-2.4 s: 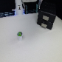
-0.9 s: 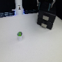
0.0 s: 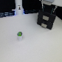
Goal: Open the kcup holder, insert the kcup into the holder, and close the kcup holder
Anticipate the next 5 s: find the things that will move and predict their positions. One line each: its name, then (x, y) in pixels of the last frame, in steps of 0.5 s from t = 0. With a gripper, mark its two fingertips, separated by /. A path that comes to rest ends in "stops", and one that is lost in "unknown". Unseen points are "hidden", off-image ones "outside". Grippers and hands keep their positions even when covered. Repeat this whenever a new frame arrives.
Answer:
black k-cup holder drawer with silver handle: (47, 16) (47, 16) (47, 16) (47, 16) (47, 16) (46, 18) (46, 19) (45, 21) (45, 22) (45, 23) (45, 23)
white robot gripper with teal finger pads: (43, 12)/(51, 14) (43, 16)/(50, 18) (42, 19)/(49, 21) (42, 19)/(49, 21) (42, 19)/(49, 21) (42, 21)/(48, 24) (41, 24)/(48, 27) (40, 27)/(47, 29) (39, 29)/(47, 33) (38, 29)/(47, 33) (37, 29)/(47, 34)

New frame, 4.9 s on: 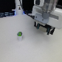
white robot gripper with teal finger pads: (38, 29)/(48, 34) (35, 28)/(43, 35) (32, 26)/(38, 35) (30, 25)/(33, 36) (26, 26)/(28, 37) (22, 29)/(23, 40) (20, 31)/(20, 42) (19, 32)/(20, 43) (19, 30)/(20, 41) (20, 29)/(20, 39) (20, 31)/(20, 41)

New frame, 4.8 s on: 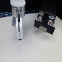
white k-cup with green lid: (20, 36) hidden hidden hidden (22, 29) (28, 19) (35, 13) (39, 11) (43, 11) (44, 11) (44, 13)
white robot gripper with teal finger pads: (20, 30)/(20, 40) (20, 32)/(20, 42) (20, 35)/(20, 42) (20, 35)/(21, 39) (22, 28)/(23, 33) (27, 19)/(30, 23) (33, 13)/(37, 16) (37, 12)/(42, 14) (40, 11)/(45, 13) (42, 12)/(47, 14) (42, 14)/(47, 15)

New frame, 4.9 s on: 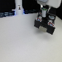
white k-cup with green lid: (44, 13) (44, 14) (44, 14) (45, 15) (46, 16) (46, 16) (45, 17) (45, 18) (45, 19) (45, 20) (45, 20)
white robot gripper with teal finger pads: (42, 13)/(47, 15) (41, 14)/(46, 16) (42, 15)/(47, 16) (43, 16)/(48, 17) (44, 16)/(49, 18) (43, 17)/(49, 18) (43, 18)/(48, 19) (42, 17)/(49, 19) (42, 16)/(50, 18) (42, 14)/(52, 18) (39, 17)/(49, 20)

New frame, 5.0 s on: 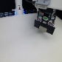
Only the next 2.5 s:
black k-cup holder drawer with silver handle: (45, 23) (45, 23) (45, 23) (45, 22) (45, 21) (46, 20)
white robot gripper with teal finger pads: (39, 17)/(49, 20) (37, 23)/(47, 27) (38, 28)/(49, 32) (40, 28)/(50, 31) (41, 28)/(50, 30) (42, 28)/(51, 29)

